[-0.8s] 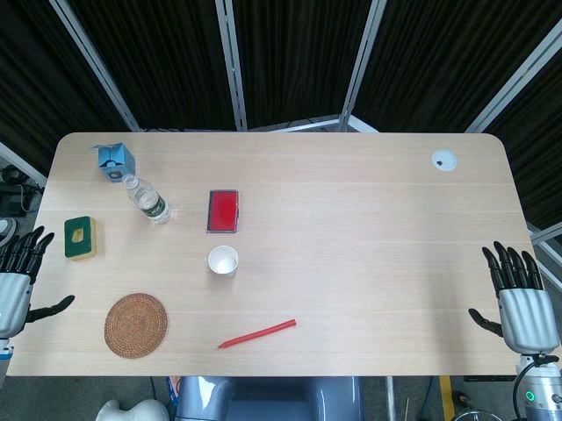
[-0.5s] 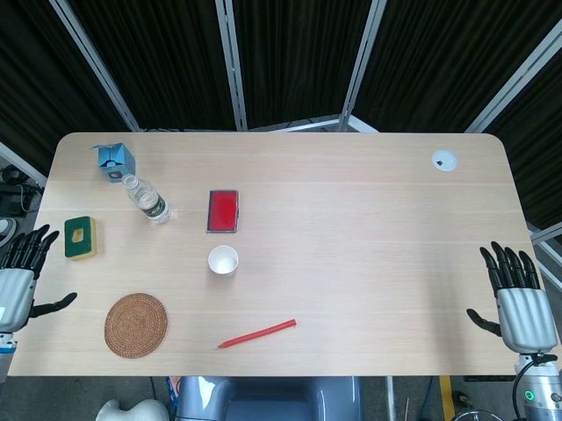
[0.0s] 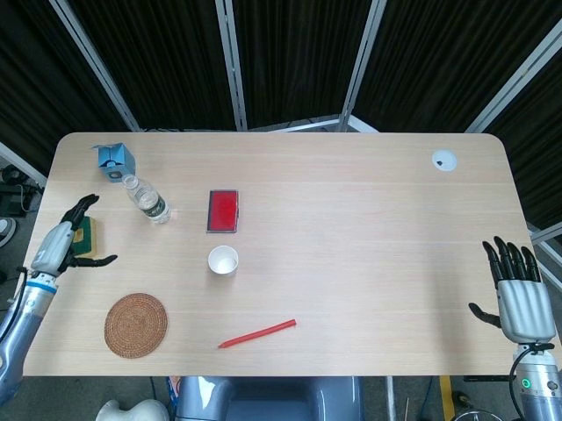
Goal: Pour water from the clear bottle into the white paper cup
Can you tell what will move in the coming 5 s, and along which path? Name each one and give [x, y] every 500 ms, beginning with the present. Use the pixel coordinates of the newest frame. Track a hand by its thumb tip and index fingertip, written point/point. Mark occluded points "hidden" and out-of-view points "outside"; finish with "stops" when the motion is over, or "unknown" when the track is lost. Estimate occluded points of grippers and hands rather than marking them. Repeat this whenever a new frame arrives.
clear plastic water bottle: [148, 201] [148, 201] [148, 201] [148, 201] [150, 202] [153, 199] [148, 195] [159, 207] [170, 215] [177, 218] [178, 217]
left robot hand: [117, 256]/[98, 197] [139, 227]/[119, 175] [149, 218]/[127, 170] [157, 210]/[138, 170] [161, 204]/[151, 179] [163, 201]/[159, 184] [163, 205]/[162, 186] [173, 220]/[178, 197] [181, 231]/[193, 206] [185, 234]/[202, 210] [188, 233]/[206, 214]
right robot hand: [470, 304]/[484, 242] [481, 299]/[499, 237] [484, 297]/[502, 235] [487, 296]/[505, 234] [488, 296]/[507, 234] [487, 296]/[506, 235] [486, 296]/[505, 235] [487, 296]/[507, 235] [490, 296]/[510, 235] [495, 296]/[517, 234] [498, 294]/[521, 233]

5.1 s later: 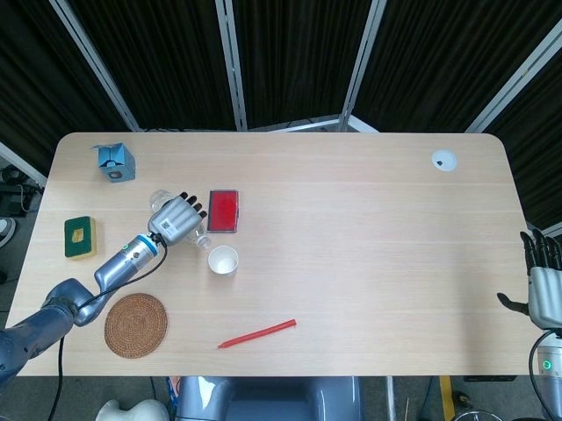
left robot hand: [188, 233]/[206, 214] [192, 236]/[211, 218] [193, 236]/[212, 219] [195, 235]/[214, 219] [195, 234]/[215, 218] [192, 230]/[207, 211] [188, 221]/[191, 201] [181, 217]/[180, 200] [183, 224]/[182, 192] [172, 225]/[165, 176] [143, 227]/[133, 168]
right robot hand: [498, 294]/[522, 232] [500, 294]/[523, 232] [501, 294]/[525, 232] [501, 293]/[526, 232] [502, 294]/[527, 232] [500, 294]/[523, 233] [497, 295]/[519, 233] [496, 296]/[518, 234] [496, 296]/[517, 234] [493, 297]/[514, 235] [486, 299]/[505, 237]

